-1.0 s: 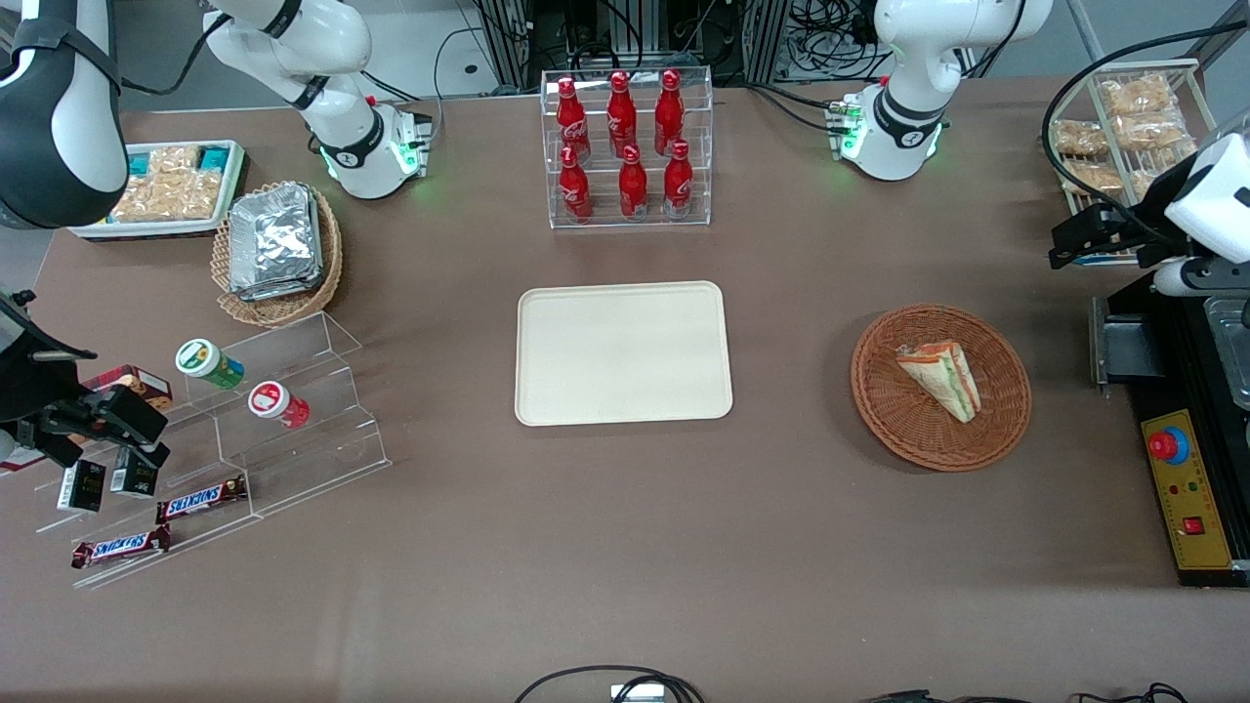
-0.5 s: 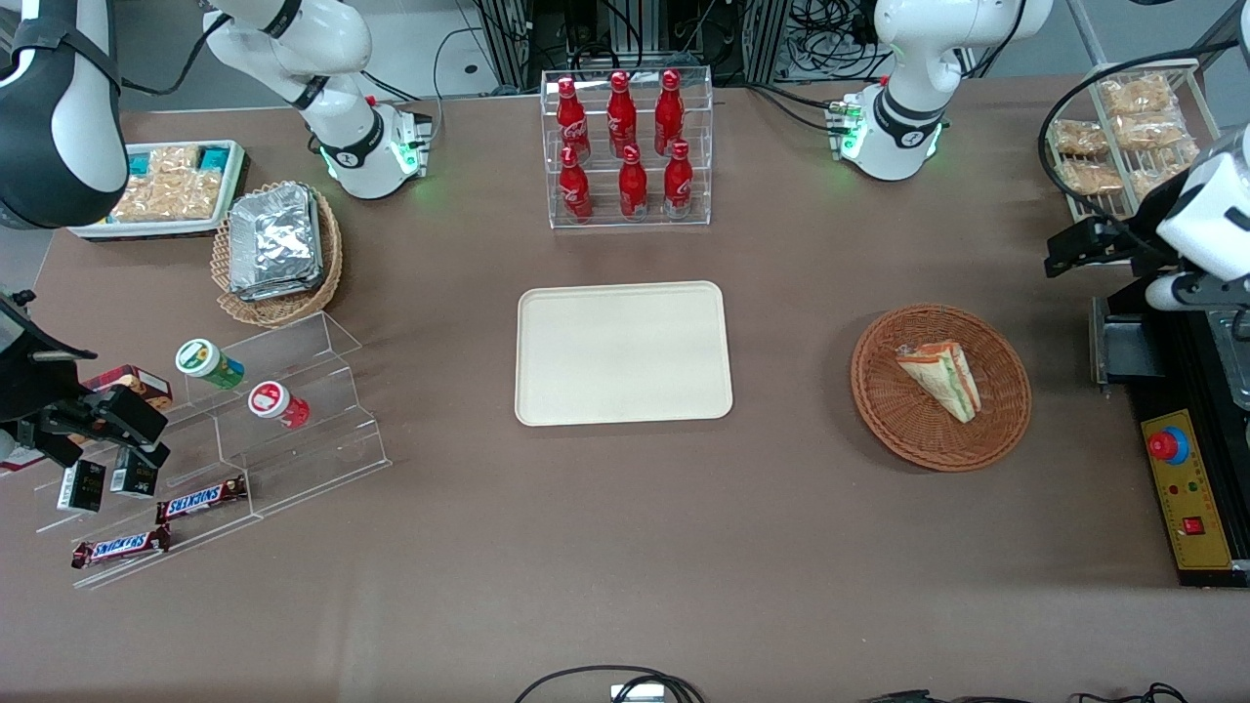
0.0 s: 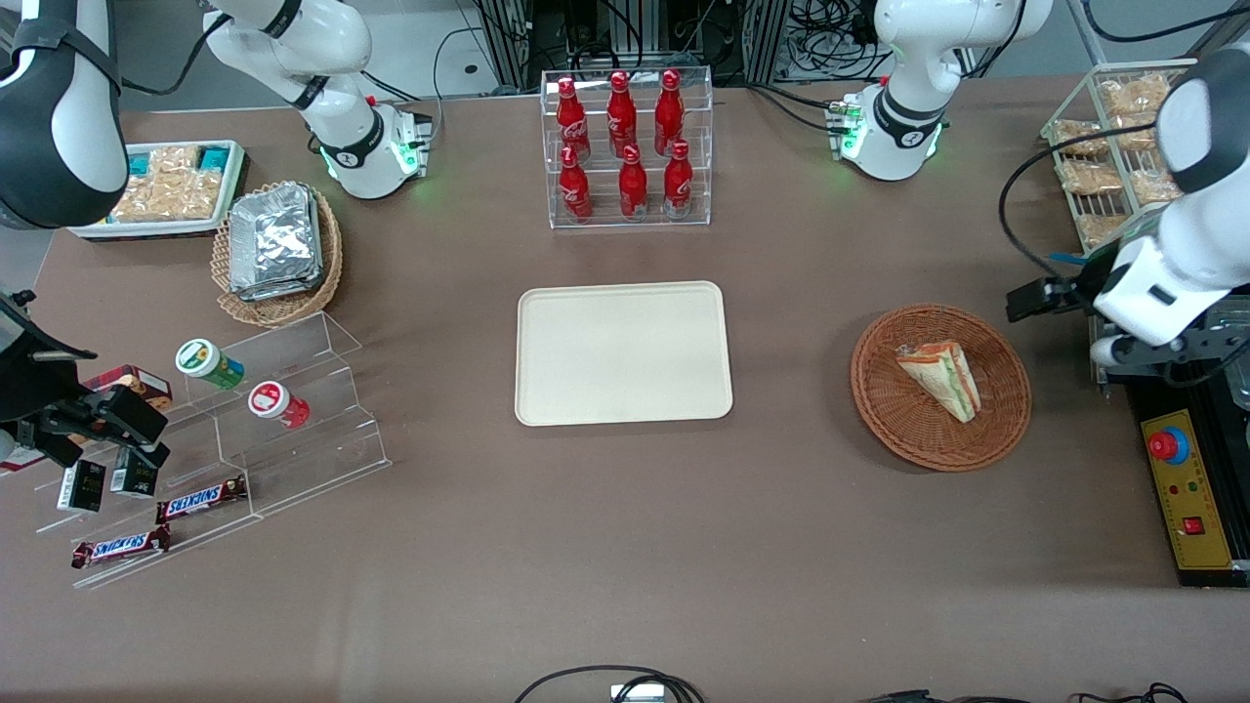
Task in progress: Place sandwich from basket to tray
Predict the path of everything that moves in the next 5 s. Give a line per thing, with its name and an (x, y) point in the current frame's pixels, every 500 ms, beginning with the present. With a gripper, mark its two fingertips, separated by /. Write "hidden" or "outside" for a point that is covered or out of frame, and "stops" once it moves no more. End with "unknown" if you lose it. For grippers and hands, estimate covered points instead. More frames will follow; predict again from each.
triangular sandwich: (943, 377) (943, 377) (943, 377) (943, 377) (943, 377) (943, 377) (957, 374) (962, 350) (908, 341) (843, 337) (778, 328)
gripper: (1013, 315)/(1083, 308) (985, 342)/(1045, 326) (962, 357)/(1014, 336) (943, 371)/(987, 346) (927, 377)/(967, 352) (929, 377)/(955, 360) (946, 370)/(956, 363) (960, 333)/(969, 329) (904, 318)/(916, 315) (831, 306)/(843, 305) (772, 292)/(784, 293)

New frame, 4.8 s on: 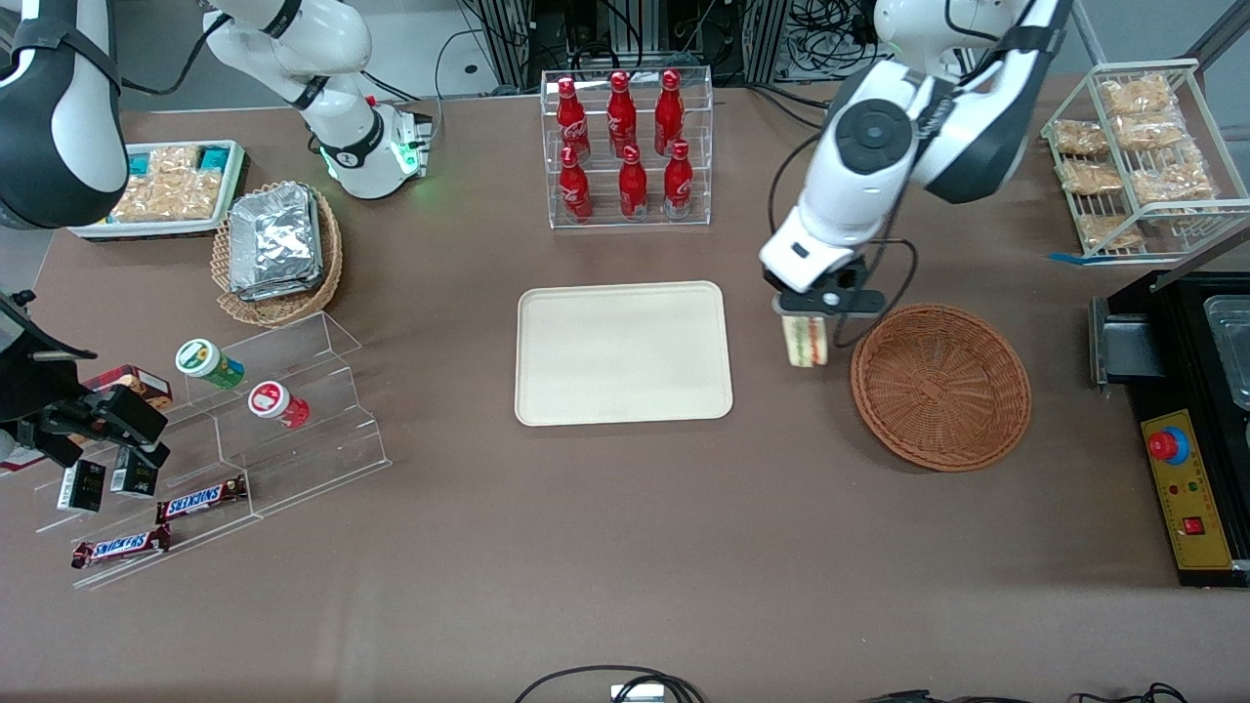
triangular sandwich: (805, 330) (743, 326) (703, 329) (687, 332) (682, 332) (682, 332) hidden (682, 332) stops
gripper: (795, 298)/(806, 298) (737, 289)/(748, 291) (698, 302)/(707, 303) (684, 315)/(693, 317) (676, 317)/(686, 319) (665, 317)/(704, 320) (681, 343)/(723, 340) (719, 373)/(764, 363) (836, 402)/(898, 379) (930, 377)/(1000, 357) (1003, 334)/(1078, 321)

